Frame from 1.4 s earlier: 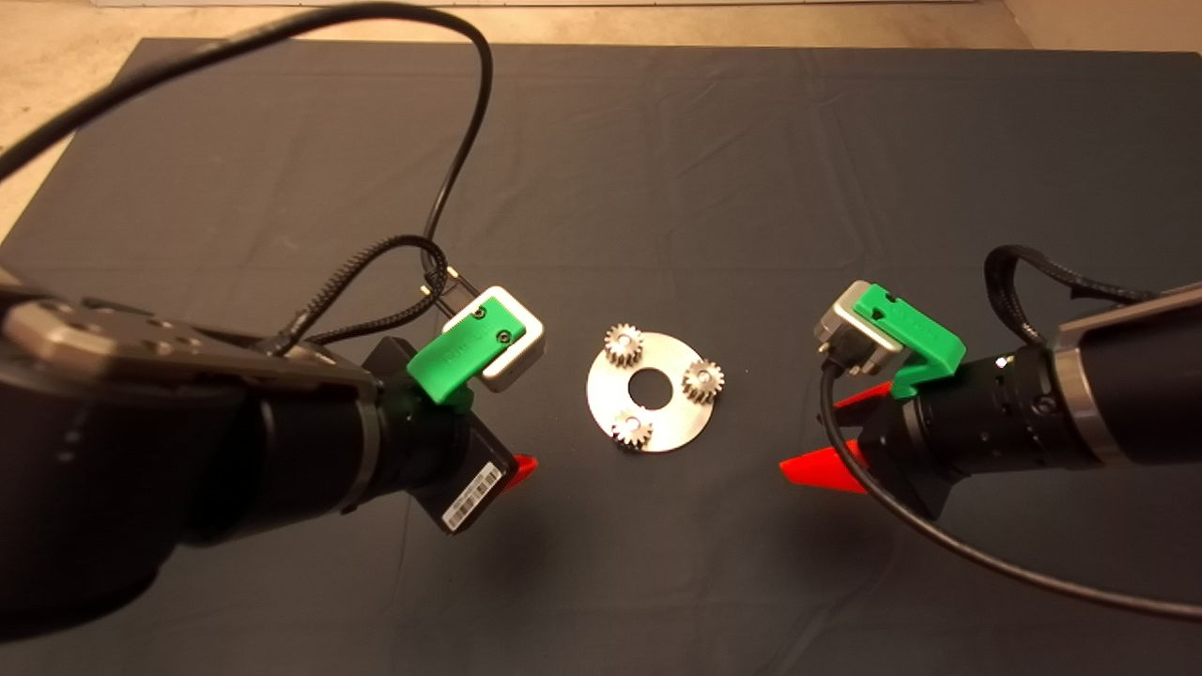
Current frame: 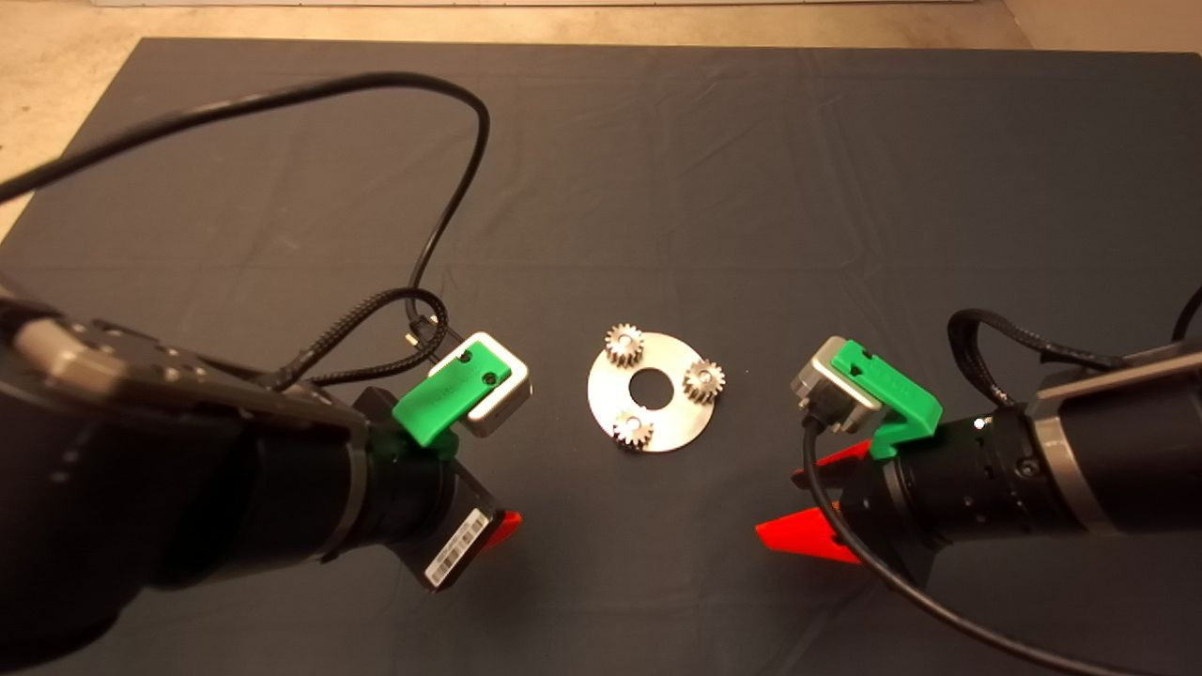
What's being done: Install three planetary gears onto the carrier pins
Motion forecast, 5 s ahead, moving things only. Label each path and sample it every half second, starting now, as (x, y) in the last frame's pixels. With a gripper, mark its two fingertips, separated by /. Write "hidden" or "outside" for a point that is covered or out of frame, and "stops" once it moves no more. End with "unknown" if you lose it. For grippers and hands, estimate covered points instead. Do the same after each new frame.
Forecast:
robot's left gripper: (445, 457)/(506, 513) (432, 501)/(492, 557) (416, 534)/(476, 590) (412, 618)/outside (419, 637)/outside (418, 661)/outside (397, 673)/outside outside outside outside outside
robot's right gripper: (764, 521)/(795, 478) (799, 594)/(829, 552) (884, 596)/(914, 553) (897, 622)/(927, 579) (891, 626)/(920, 582) (892, 632)/(922, 587) (892, 642)/(922, 597) stops

